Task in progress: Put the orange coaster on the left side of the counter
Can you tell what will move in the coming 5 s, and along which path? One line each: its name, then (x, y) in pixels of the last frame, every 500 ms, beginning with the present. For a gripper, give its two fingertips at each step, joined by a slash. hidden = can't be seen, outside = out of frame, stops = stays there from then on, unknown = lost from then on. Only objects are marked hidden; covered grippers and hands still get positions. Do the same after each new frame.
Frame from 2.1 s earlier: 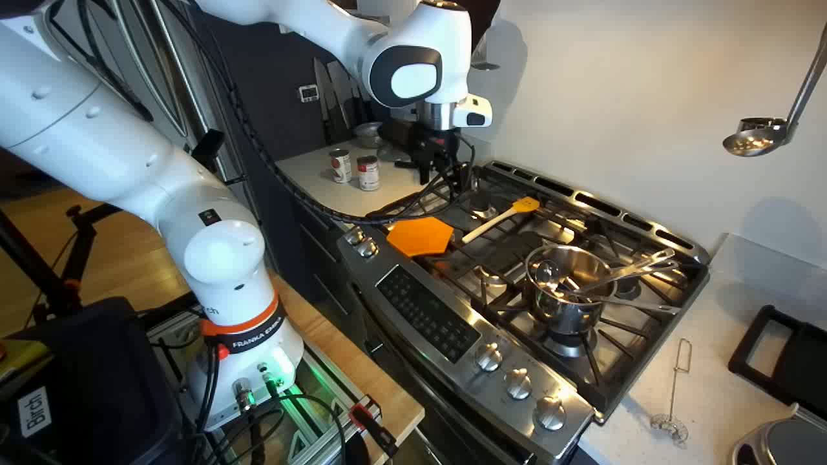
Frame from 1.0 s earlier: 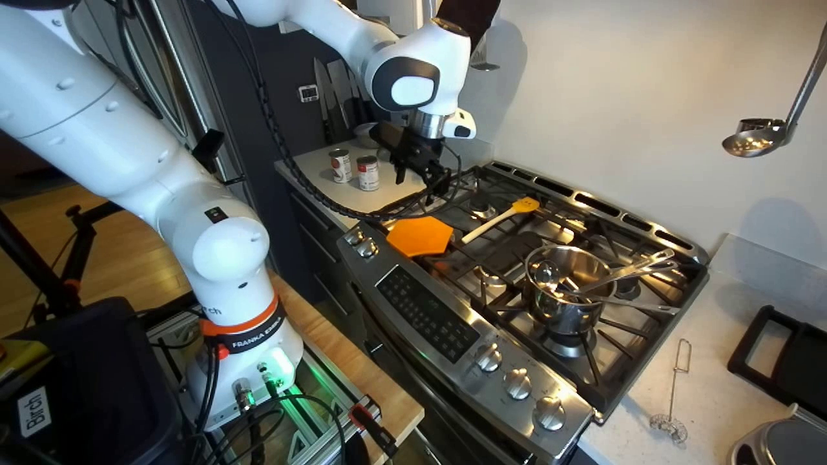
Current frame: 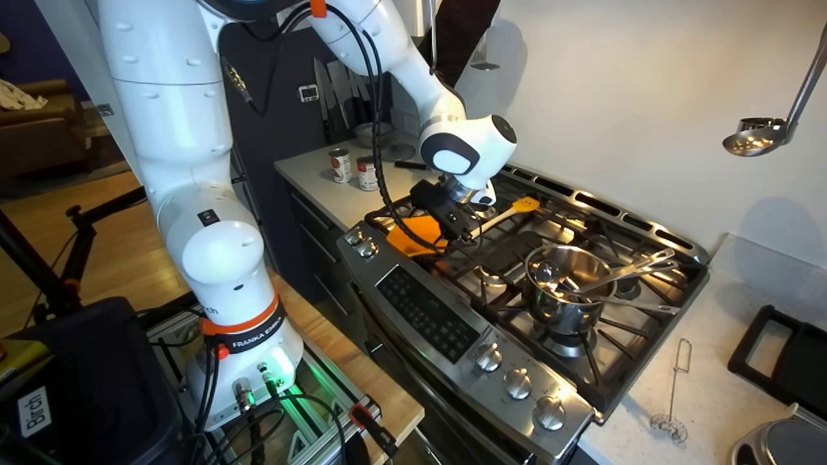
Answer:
orange hexagonal coaster: (420, 236) (420, 236) (420, 236) (418, 236) (413, 233) (396, 209) (372, 173) (360, 174) (352, 188) (343, 194) (333, 189)
gripper: (435, 241)/(412, 218) (446, 250)/(425, 226) (451, 253)/(437, 236) (441, 249)/(433, 239) (435, 239)/(434, 237) (423, 191)/(421, 190) (379, 147)/(377, 146) (350, 161)/(348, 160) (344, 181)/(342, 180) (343, 179)/(341, 179) (334, 169)/(333, 169)

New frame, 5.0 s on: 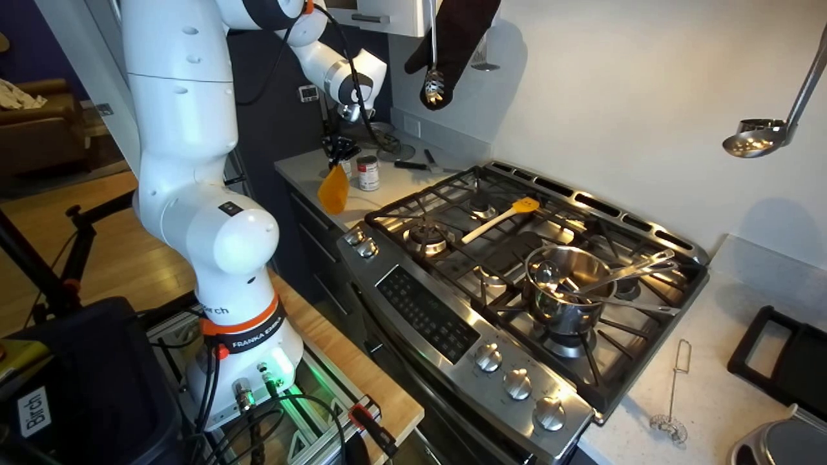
orange hexagonal coaster: (333, 189) (321, 177) (324, 179) (333, 183) (349, 192) (348, 200) (351, 200) stops
gripper: (334, 169)/(333, 169) (321, 158)/(319, 157) (325, 164)/(323, 164) (345, 170)/(344, 170) (364, 179)/(362, 179) (355, 194)/(353, 194) (364, 193)/(348, 190) (373, 163)/(349, 165) (381, 151)/(357, 157) (382, 150)/(359, 157) (382, 156)/(360, 164)

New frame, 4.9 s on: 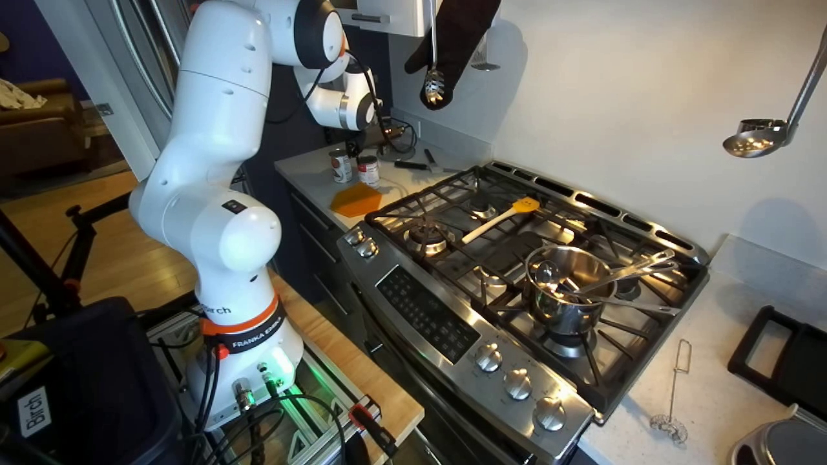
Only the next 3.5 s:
red and white can: (368, 173) (370, 172) (377, 170) (384, 169) stops
gripper: (382, 154)/(360, 162) (382, 161)/(360, 167) (384, 159)/(365, 165) (397, 156)/(377, 163) (401, 154)/(379, 161) (421, 160)/(397, 165) (428, 174)/(400, 176) (428, 181)/(400, 176)

